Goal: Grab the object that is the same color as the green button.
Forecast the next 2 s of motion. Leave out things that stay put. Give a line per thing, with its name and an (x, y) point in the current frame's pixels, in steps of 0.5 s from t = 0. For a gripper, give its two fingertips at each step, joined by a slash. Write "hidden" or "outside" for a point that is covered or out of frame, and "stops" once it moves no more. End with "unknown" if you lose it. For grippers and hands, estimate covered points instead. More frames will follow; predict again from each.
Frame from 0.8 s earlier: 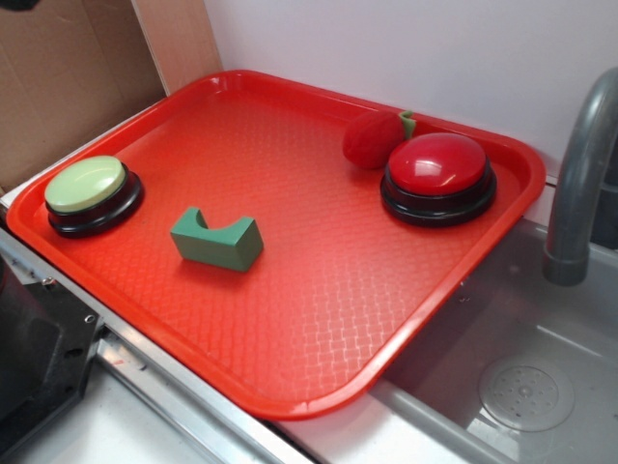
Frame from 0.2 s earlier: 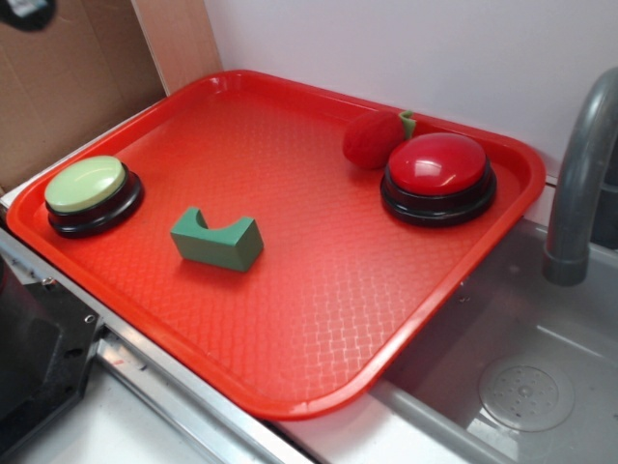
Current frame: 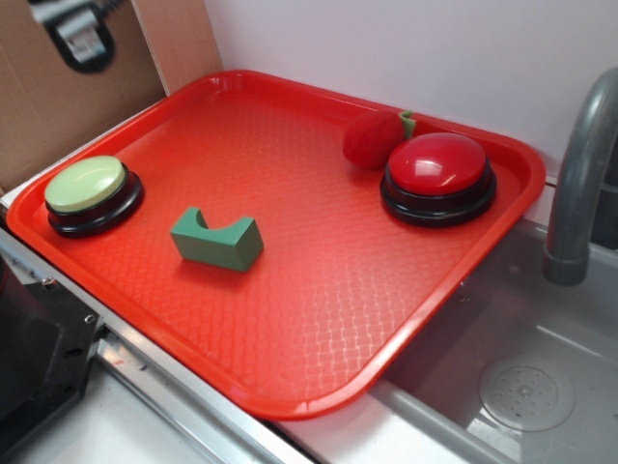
green arch block: (217, 241) (217, 241) (216, 238) (214, 230) (211, 222)
robot's right gripper: (91, 27)/(111, 60) (224, 129)/(202, 183) (241, 203)/(216, 257) (249, 237)/(233, 282) (244, 244)/(234, 272)

